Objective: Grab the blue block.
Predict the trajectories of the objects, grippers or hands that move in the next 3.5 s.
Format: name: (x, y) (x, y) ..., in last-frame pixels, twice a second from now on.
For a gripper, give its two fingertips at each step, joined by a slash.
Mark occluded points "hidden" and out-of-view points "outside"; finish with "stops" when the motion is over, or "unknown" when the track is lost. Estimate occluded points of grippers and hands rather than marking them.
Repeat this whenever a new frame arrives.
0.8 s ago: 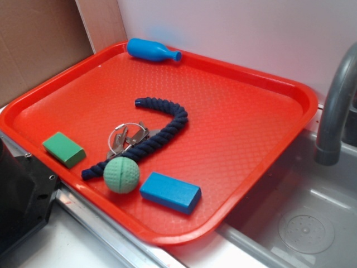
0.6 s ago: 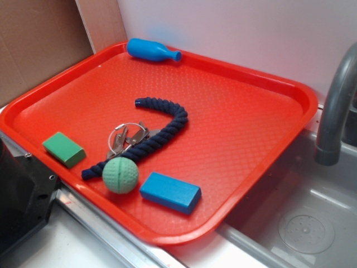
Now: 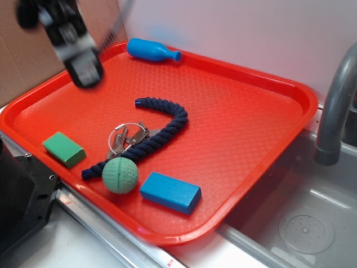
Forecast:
blue block: (171, 193) (171, 193) (171, 193) (169, 185) (168, 183) (168, 182) (168, 180) (146, 176)
green textured ball: (120, 175) (120, 175) (120, 175) (120, 175) (120, 175) (120, 175) (120, 175) (104, 176)
robot's right gripper: (80, 55)/(95, 78) (148, 152)/(140, 190) (174, 179)/(161, 223) (189, 169)/(174, 208) (189, 168)/(175, 207) (195, 178)/(185, 218) (194, 186)/(187, 217) (168, 132)/(167, 160)

